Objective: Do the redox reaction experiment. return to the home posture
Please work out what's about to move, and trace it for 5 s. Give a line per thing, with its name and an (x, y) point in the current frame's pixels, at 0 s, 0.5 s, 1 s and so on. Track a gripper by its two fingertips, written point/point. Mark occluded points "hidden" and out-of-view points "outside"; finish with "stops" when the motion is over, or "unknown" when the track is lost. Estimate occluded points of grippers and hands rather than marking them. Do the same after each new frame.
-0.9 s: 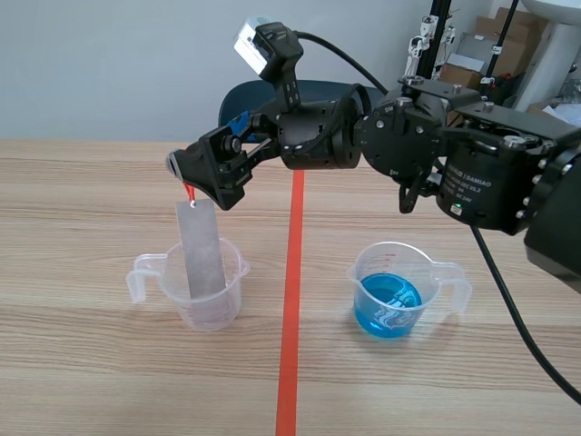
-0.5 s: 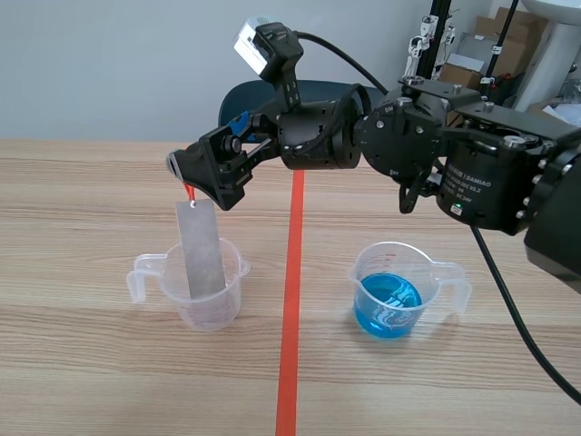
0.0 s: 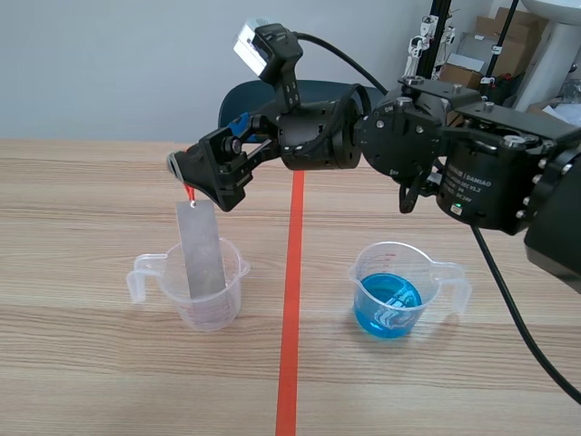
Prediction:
robot's left gripper: outside outside/(47, 431) outside outside outside/(25, 301) outside/(72, 244) outside/(112, 230) (10, 142)/(123, 247) (10, 142)/(123, 247) (16, 145)/(124, 247) (16, 145)/(124, 247)
robot's right gripper: (182, 157)/(236, 130) (209, 129)/(262, 111) (305, 44)/(358, 17) (460, 109)/(516, 75) (500, 118)/outside (443, 135)/(549, 61) (445, 163)/(566, 80) (443, 146)/(571, 65) (435, 155)/(562, 73) (436, 158)/(562, 76) (437, 160)/(562, 79)

